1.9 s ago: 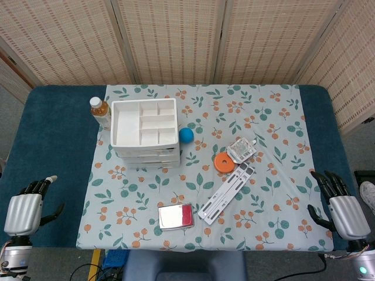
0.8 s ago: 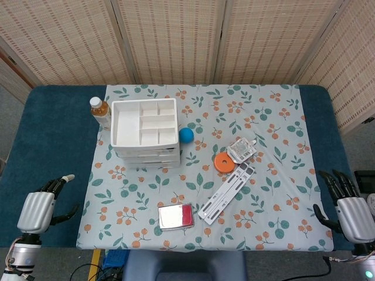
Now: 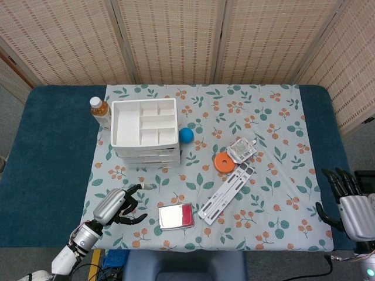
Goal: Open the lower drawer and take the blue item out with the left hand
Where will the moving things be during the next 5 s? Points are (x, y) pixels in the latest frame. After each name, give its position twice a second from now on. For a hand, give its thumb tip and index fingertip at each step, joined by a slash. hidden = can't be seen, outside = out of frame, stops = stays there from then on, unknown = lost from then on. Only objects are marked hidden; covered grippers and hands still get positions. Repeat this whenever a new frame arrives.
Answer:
left robot hand: (146, 215)/(152, 187) (167, 205)/(166, 174) (170, 191)/(163, 163) (165, 182)/(156, 157) (163, 176)/(154, 154) (162, 171)/(153, 153) (161, 168)/(152, 153) (160, 165)/(152, 152) (160, 163)/(152, 152) (159, 164)/(152, 153) (158, 168)/(152, 156)

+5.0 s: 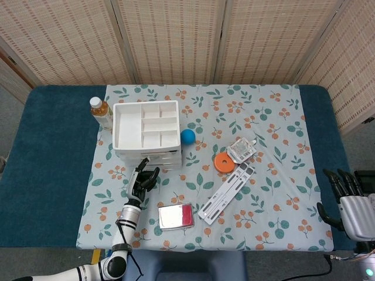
clear plastic drawer: (148, 139) (148, 142) (148, 142) (148, 142) (148, 142) (148, 142) (148, 142) (148, 142) (149, 152) (149, 160) (150, 165)
blue-backed mahjong tile: hidden (148, 150) (148, 150) (148, 150) (148, 150) (148, 150) (148, 150) (148, 150) (147, 157) (147, 163) (147, 168)
small hammer with wooden handle: (164, 150) (163, 154) (163, 154) (163, 154) (163, 154) (163, 154) (163, 154) (163, 154) (163, 162) (163, 170) (163, 175)
left robot hand: (158, 168)/(152, 156) (157, 172)/(152, 160) (158, 182)/(157, 170) (146, 191)/(146, 172) (138, 184)/(136, 161) (138, 179)/(135, 155) (139, 177)/(136, 154) (141, 177)/(137, 157) (140, 182)/(138, 165) (140, 188)/(139, 172) (140, 192)/(139, 177)
right robot hand: (318, 203)/(323, 169) (318, 203)/(323, 170) (318, 203)/(323, 169) (321, 203)/(326, 169) (322, 203)/(328, 169) stops

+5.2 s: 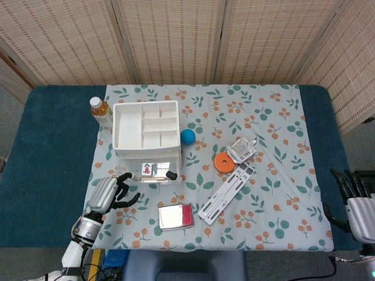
left robot hand: (139, 193)/(139, 179) (139, 196)/(138, 179) (134, 200)/(134, 176) (128, 186)/(131, 164) (134, 177)/(144, 161) (143, 175)/(157, 166) (146, 174)/(163, 168) (146, 174)/(163, 171) (145, 174)/(162, 173) (144, 173)/(158, 170) (145, 174)/(159, 173)
right robot hand: (324, 203)/(330, 170) (323, 203)/(329, 169) (328, 200)/(334, 166) (332, 200)/(338, 164) (332, 202)/(339, 166) (333, 202)/(339, 167) (333, 203)/(340, 167) (334, 203)/(340, 167) (334, 203)/(341, 167) stops

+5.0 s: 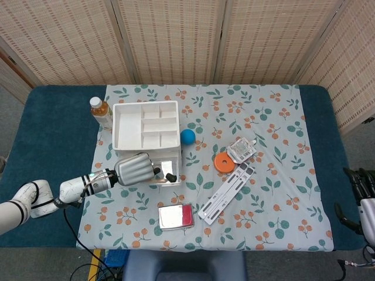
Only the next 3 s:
blue-backed mahjong tile: hidden hidden hidden hidden (105, 172) (91, 176) (100, 180)
left robot hand: (145, 174)/(159, 173) (148, 176)/(162, 176) (147, 176)/(161, 174) (132, 176)/(145, 167) (103, 179)/(112, 165) (89, 181)/(96, 166) (91, 181)/(96, 164)

